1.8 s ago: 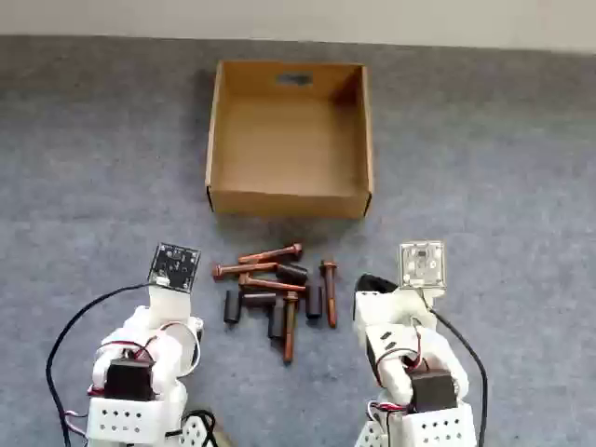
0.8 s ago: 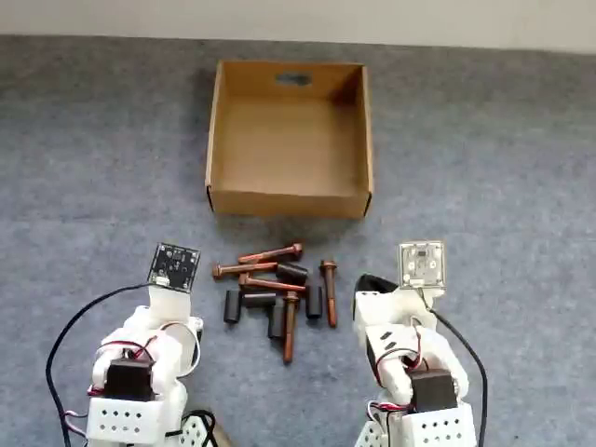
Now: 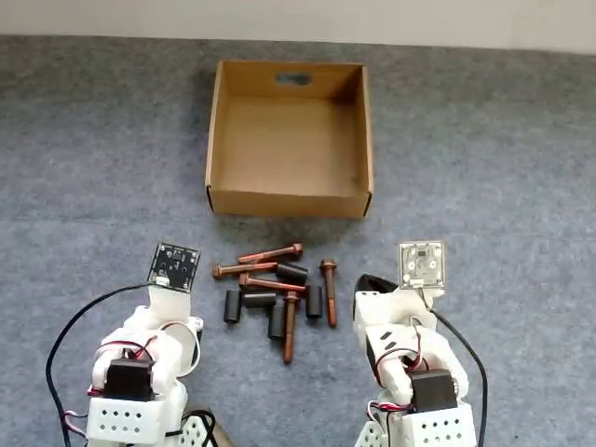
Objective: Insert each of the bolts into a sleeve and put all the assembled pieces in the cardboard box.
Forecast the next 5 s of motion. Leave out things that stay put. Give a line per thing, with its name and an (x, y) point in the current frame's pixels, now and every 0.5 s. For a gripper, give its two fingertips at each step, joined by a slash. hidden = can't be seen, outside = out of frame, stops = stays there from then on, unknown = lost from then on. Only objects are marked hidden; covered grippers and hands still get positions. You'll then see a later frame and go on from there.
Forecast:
right gripper: (360, 277)/(365, 275) (360, 277)/(365, 275) (360, 277)/(365, 275) (360, 277)/(365, 275) (360, 277)/(365, 275) (360, 277)/(365, 275) (360, 277)/(365, 275) (360, 277)/(365, 275) (360, 277)/(365, 275) (360, 276)/(365, 273) (372, 246)/(376, 244)

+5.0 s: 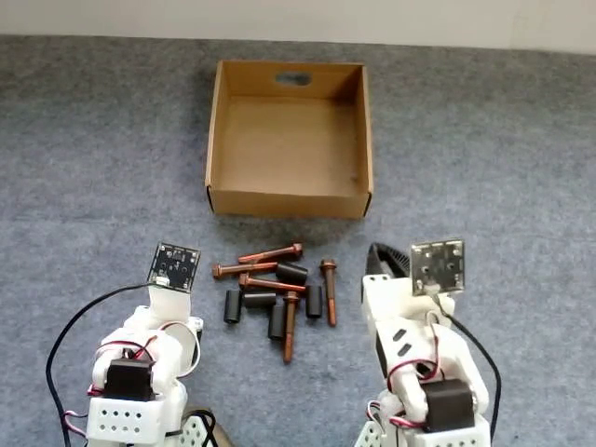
right gripper: (372, 246)/(376, 244) (369, 254)/(376, 252) (361, 265)/(372, 261) (330, 286)/(348, 279) (305, 303)/(329, 294) (306, 305)/(328, 296) (316, 309)/(333, 302) (352, 328)/(370, 321) (389, 346)/(407, 341) (390, 336)/(408, 330) (385, 316)/(403, 312)

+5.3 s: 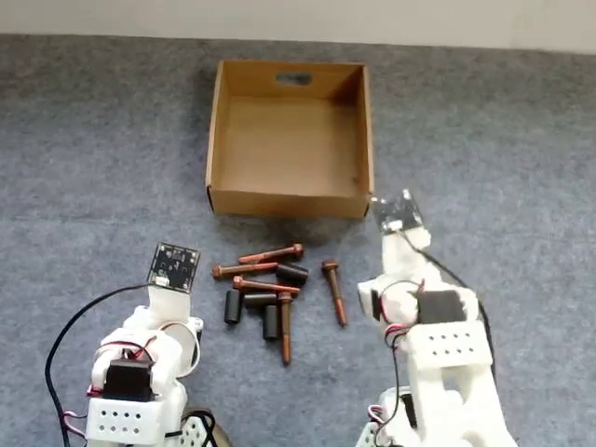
copper bolt: (244, 269) (244, 269) (244, 269) (244, 269) (244, 269) (244, 269) (244, 269) (244, 269) (243, 270) (237, 276) (225, 288)
left gripper: (179, 304)/(184, 305) (179, 304)/(184, 305) (175, 299)/(180, 300) (152, 270)/(157, 270) (128, 226)/(135, 224) (160, 251)/(174, 250) (193, 276)/(214, 276) (195, 272)/(220, 272) (201, 272)/(223, 272) (200, 272)/(215, 272) (188, 266)/(200, 267)
right gripper: (376, 291)/(394, 287) (365, 288)/(385, 285) (363, 285)/(386, 284) (363, 279)/(386, 279) stops

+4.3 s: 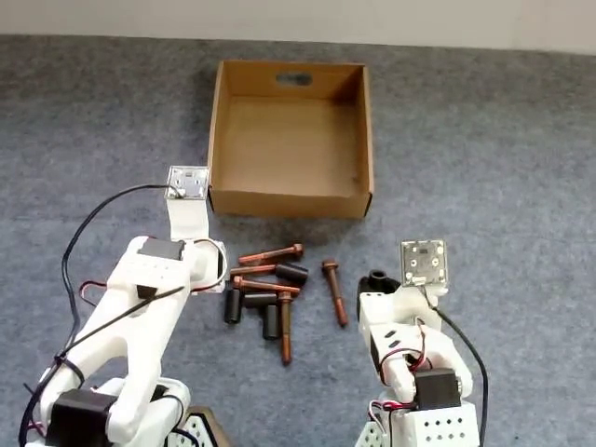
black sleeve: (377, 281) (377, 281) (377, 281) (377, 281) (377, 281) (377, 281) (377, 281) (377, 281) (377, 281) (367, 269) (329, 227)
copper bolt: (242, 271) (230, 283) (218, 296) (209, 305) (209, 305) (209, 305) (206, 301) (202, 293) (197, 286) (193, 240) (202, 184)
left gripper: (205, 275)/(222, 275) (193, 269)/(206, 269) (180, 263)/(190, 263) (173, 260)/(181, 261) (183, 271)/(197, 272) (194, 282)/(213, 283) (197, 281)/(216, 281) (194, 272)/(211, 272) (191, 263)/(205, 263) (184, 222)/(200, 222) (180, 171)/(202, 166)
right gripper: (363, 279)/(386, 279) (363, 279)/(386, 279) (363, 279)/(386, 279) (363, 279)/(386, 279) (363, 279)/(386, 279) (363, 279)/(386, 279) (363, 280)/(386, 280) (363, 280)/(386, 280) (363, 280)/(386, 280) (354, 269)/(377, 266) (313, 226)/(339, 221)

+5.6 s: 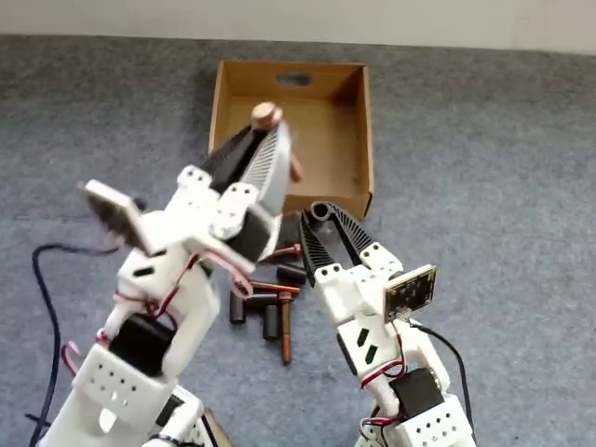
black sleeve: (320, 213) hidden hidden hidden hidden (314, 227) (313, 244) (332, 219) hidden hidden (328, 161)
copper bolt: (279, 142) (317, 168) (321, 190) (318, 202) (316, 212) (314, 222) (313, 241) (333, 216) (335, 141) (317, 149) (328, 166)
left gripper: (257, 122)/(283, 121) (307, 151)/(330, 154) (313, 175)/(335, 184) (300, 187)/(317, 195) (285, 195)/(297, 201) (270, 204)/(277, 207) (128, 213)/(136, 213) (146, 261)/(153, 261) (169, 275)/(174, 276) stops
right gripper: (304, 212)/(331, 205) (304, 212)/(331, 206) (302, 215)/(330, 208) (300, 217)/(329, 210) (298, 220)/(327, 213) (297, 222)/(326, 215) (297, 238)/(326, 237) (314, 213)/(347, 208) (326, 135)/(346, 130) (308, 144)/(327, 141) (319, 162)/(337, 159)

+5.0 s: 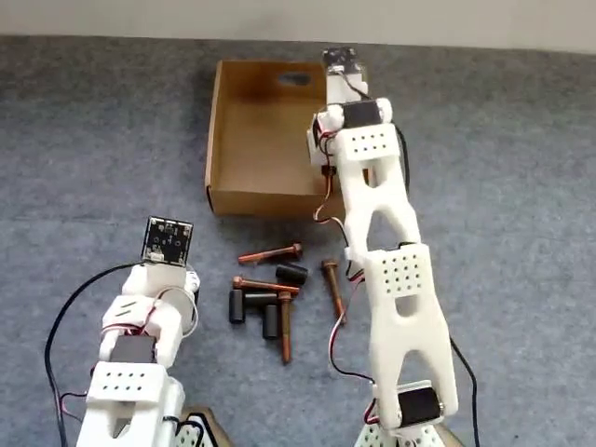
black sleeve: (328, 161) (330, 171) (332, 177) stops
copper bolt: (328, 166) (330, 176) (332, 183) stops
right gripper: (319, 162)/(337, 159) (319, 172)/(340, 169) (323, 166)/(347, 163) (330, 137)/(356, 134) (341, 126)/(367, 122) (316, 216)/(340, 207) (289, 279)/(310, 264) (284, 281)/(302, 265) (294, 274)/(310, 261) (324, 271)/(341, 262) (364, 291)/(381, 284)

